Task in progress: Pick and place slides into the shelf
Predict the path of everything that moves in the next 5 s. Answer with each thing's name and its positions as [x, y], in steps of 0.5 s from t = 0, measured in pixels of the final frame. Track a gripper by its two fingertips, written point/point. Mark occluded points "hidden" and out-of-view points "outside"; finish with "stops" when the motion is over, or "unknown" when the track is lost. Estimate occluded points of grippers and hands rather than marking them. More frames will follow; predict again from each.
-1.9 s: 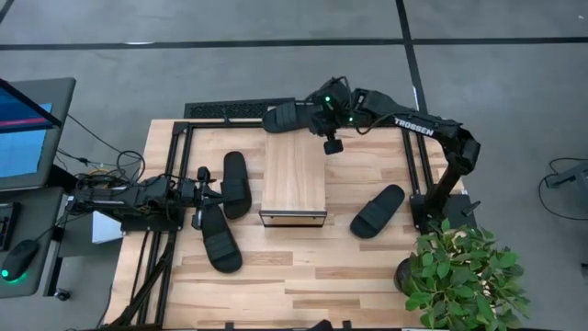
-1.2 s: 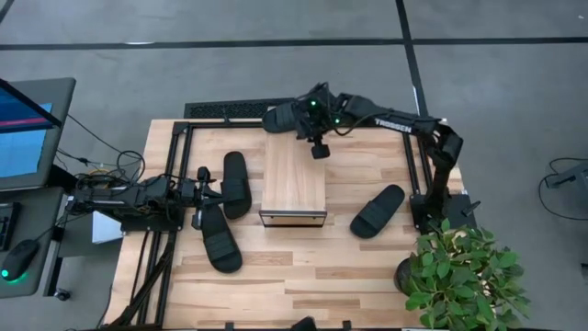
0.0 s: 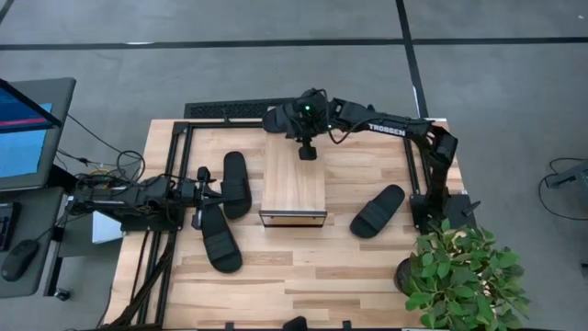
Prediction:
robot's right gripper: [285, 137]/[285, 137] [281, 132]/[281, 132] [280, 125]/[280, 125] [281, 129]/[281, 129] [273, 129]/[273, 129] [296, 129]/[296, 129] [313, 178]/[313, 178] [333, 188]/[333, 188] [356, 188]/[356, 188] [364, 194]/[364, 194] [374, 201]/[374, 199]

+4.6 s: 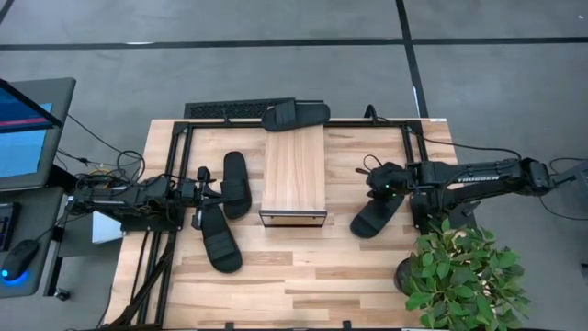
black slide sandal: [377, 211] [377, 211] [377, 211] [377, 211] [365, 214] [358, 211] [356, 206] stops
robot's right gripper: [367, 196]/[367, 196] [373, 203]/[374, 200] [374, 209]/[377, 202] [374, 216]/[377, 207] [366, 212]/[366, 212] [355, 201]/[355, 201] [356, 205]/[357, 203] [355, 205]/[358, 200] [353, 209]/[356, 205] [352, 208]/[353, 205] [354, 204]/[354, 204]

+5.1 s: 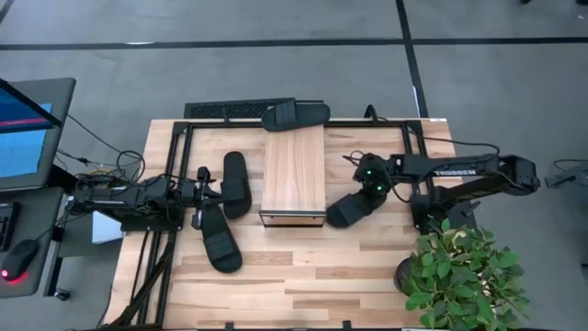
black slide sandal: [356, 206] [363, 191] [368, 177] [369, 164] [356, 155] [330, 150] [305, 146] [297, 139] stops
robot's right gripper: [355, 202]/[355, 202] [365, 189]/[365, 189] [371, 176]/[371, 176] [375, 163]/[375, 163] [365, 155]/[365, 155] [336, 148]/[336, 148] [311, 141]/[311, 141] [299, 133]/[299, 133] stops

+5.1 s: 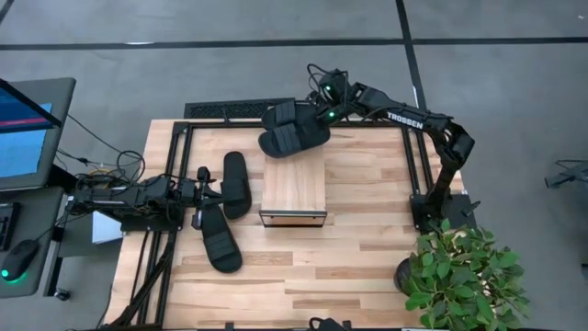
robot's right gripper: [295, 134]/[295, 134] [295, 133]/[295, 133] [296, 134]/[297, 133] [292, 126]/[293, 125] [297, 163]/[297, 163] [305, 169]/[305, 169] [301, 165]/[301, 165] [294, 170]/[294, 170] [296, 159]/[296, 159] [299, 164]/[299, 164] [295, 155]/[295, 155]

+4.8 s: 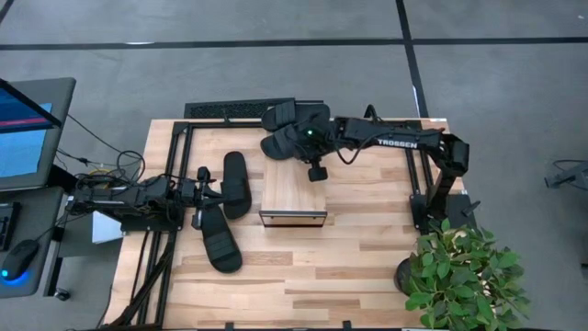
robot's right gripper: [296, 158]/[296, 158] [291, 155]/[291, 155] [284, 153]/[284, 153] [285, 151]/[285, 151] [285, 155]/[285, 155] [283, 161]/[283, 161] [281, 140]/[281, 140] [319, 147]/[319, 147] [328, 177]/[328, 177] [333, 187]/[333, 187] [338, 186]/[338, 186]

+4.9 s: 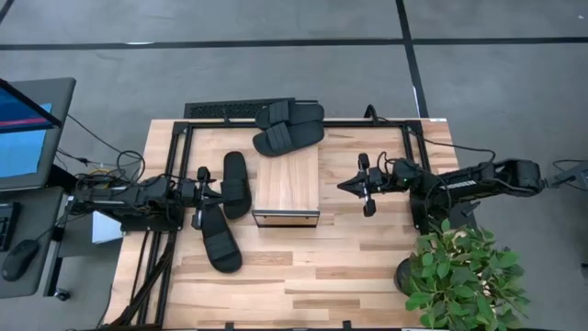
robot's right gripper: [337, 186]/[337, 186] [345, 189]/[345, 189] [344, 185]/[344, 185] [378, 203]/[378, 203] [403, 203]/[403, 203] [385, 209]/[385, 209] [382, 211]/[382, 211] stops

